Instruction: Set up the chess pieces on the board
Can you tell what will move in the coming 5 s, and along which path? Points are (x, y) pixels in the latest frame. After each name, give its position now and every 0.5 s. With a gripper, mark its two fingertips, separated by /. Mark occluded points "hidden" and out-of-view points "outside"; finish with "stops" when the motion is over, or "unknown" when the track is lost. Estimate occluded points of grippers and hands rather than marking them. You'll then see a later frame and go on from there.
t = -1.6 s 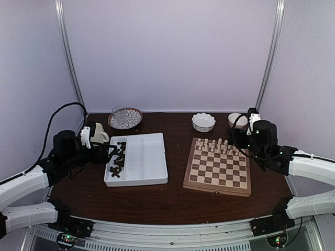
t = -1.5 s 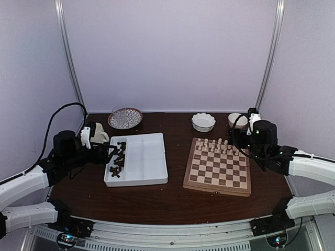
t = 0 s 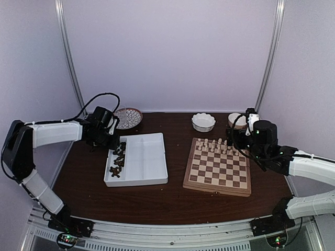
tall dark chess piece: (120, 153) (120, 153) (120, 153) (120, 153) (122, 149) (127, 144) (144, 153) (154, 174) (159, 176) (159, 176) hidden
robot's left gripper: (112, 143)/(120, 145) (115, 149)/(121, 151) (118, 150)/(123, 151) (120, 152)/(124, 154) (117, 151)/(121, 152) (124, 150)/(127, 151) (139, 153)/(142, 155) (147, 154)/(150, 157) (144, 157)/(149, 162) (153, 170)/(157, 177) (146, 171)/(150, 180)
robot's right gripper: (227, 130)/(246, 132) (226, 130)/(246, 132) (225, 131)/(245, 132) (225, 131)/(244, 132) (224, 131)/(244, 132) (209, 137)/(226, 134) (185, 135)/(199, 131) (172, 148)/(183, 145) (177, 151)/(189, 147) (180, 149)/(193, 144) (181, 150)/(194, 144)

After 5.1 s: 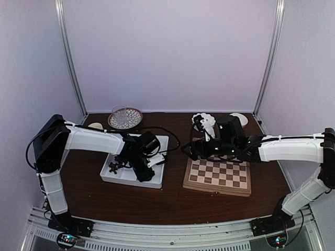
robot's left gripper: (146, 172)/(150, 180) (146, 172)/(149, 179) (151, 172)/(153, 175) (147, 170)/(148, 172) (153, 164)/(155, 166) (178, 157)/(180, 158) (198, 160)/(200, 162) (198, 166)/(200, 168) (197, 168)/(199, 171) (195, 167)/(200, 173) (189, 170)/(197, 178)
robot's right gripper: (181, 149)/(194, 144) (181, 149)/(195, 143) (181, 149)/(195, 143) (181, 149)/(194, 143) (180, 149)/(193, 143) (204, 144)/(219, 140) (218, 147)/(234, 146) (219, 144)/(235, 144) (218, 144)/(234, 144) stops

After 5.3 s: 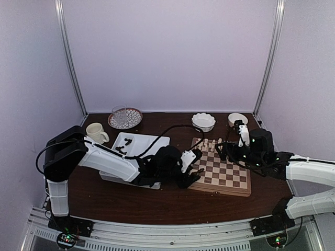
tall dark chess piece: (198, 172) (198, 172) (198, 172) (196, 173) (202, 165) (206, 168) (205, 170) (205, 170) (208, 167) (214, 161) (215, 175)
robot's left gripper: (193, 169)/(200, 178) (191, 170)/(197, 177) (194, 171)/(197, 175) (191, 174)/(193, 176) (197, 167)/(199, 169) (200, 169)/(201, 172) (201, 171)/(202, 174) (201, 171)/(202, 174) (200, 169)/(202, 175) (184, 147)/(191, 157) (136, 127)/(149, 134)
robot's right gripper: (216, 146)/(231, 145) (219, 141)/(234, 141) (221, 142)/(235, 141) (222, 141)/(236, 140) (216, 160)/(223, 161) (211, 164)/(217, 167) (207, 165)/(212, 168) (207, 167)/(210, 169) (206, 169)/(207, 170) (218, 158)/(220, 157) (216, 172)/(218, 171)

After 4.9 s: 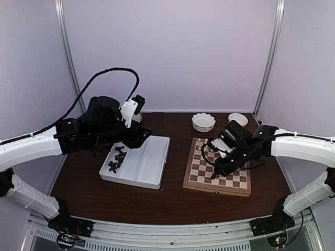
robot's left gripper: (139, 125)/(151, 132) (122, 147)/(134, 155) (118, 142)/(131, 150) (118, 142)/(131, 150) (117, 141)/(131, 150) (117, 141)/(131, 150) (110, 149)/(122, 155) (112, 158)/(118, 160) (116, 147)/(122, 148) (113, 146)/(119, 146) (117, 148)/(121, 147)
robot's right gripper: (216, 171)/(218, 170) (216, 175)/(218, 173) (216, 175)/(219, 173) (215, 176)/(217, 174) (214, 177)/(218, 174) (208, 170)/(220, 161) (195, 141)/(208, 133) (196, 147)/(208, 141) stops

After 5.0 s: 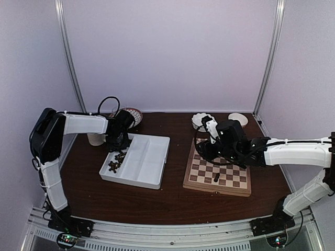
dark chess piece: (128, 140) (128, 140) (129, 141) (129, 141) (146, 148) (165, 149) (177, 151) (181, 152) (181, 150) (182, 150) (188, 151)
dark chess piece: (128, 143) (128, 143) (128, 144) (127, 145) (145, 150) (163, 152) (174, 155) (177, 156) (177, 155) (176, 154) (166, 147)
robot's left gripper: (117, 148)/(122, 147) (117, 150)/(122, 149) (120, 149)/(122, 148) (120, 144)/(121, 143) (145, 148)/(147, 148) (165, 150)/(166, 150) (175, 153)/(176, 154) (178, 156)/(179, 157) (178, 154)/(179, 155) (179, 154)/(179, 155) (163, 145)/(164, 145)
robot's right gripper: (197, 146)/(208, 141) (197, 145)/(208, 141) (197, 145)/(208, 141) (195, 147)/(206, 142) (190, 150)/(199, 144) (184, 157)/(191, 151) (183, 156)/(188, 149) (182, 161)/(186, 151) (183, 160)/(184, 153) (183, 157)/(183, 156) (188, 154)/(189, 153)

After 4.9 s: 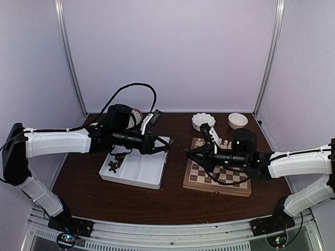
dark chess piece: (187, 152) (190, 150) (184, 155) (175, 167) (177, 162) (178, 162) (180, 161) (180, 160) (181, 158) (184, 149) (188, 145)
dark chess piece: (169, 146) (147, 155) (151, 167) stops
robot's left gripper: (169, 146)/(170, 147) (146, 155)/(147, 156) (145, 159)/(153, 162) (155, 149)/(162, 153) (168, 153)/(173, 155) (173, 158)/(177, 158) (178, 160)/(181, 160) (180, 161)/(181, 161) (180, 159)/(181, 159) (180, 148)/(181, 147) (186, 143)/(186, 141)
robot's right gripper: (187, 155)/(187, 154) (189, 152)/(191, 151) (183, 158)/(184, 157) (175, 169)/(175, 168) (176, 163)/(177, 162) (178, 164)/(179, 162) (179, 165)/(180, 163) (179, 164)/(181, 162) (179, 166)/(185, 156) (188, 157)/(195, 148) (192, 153)/(198, 145)

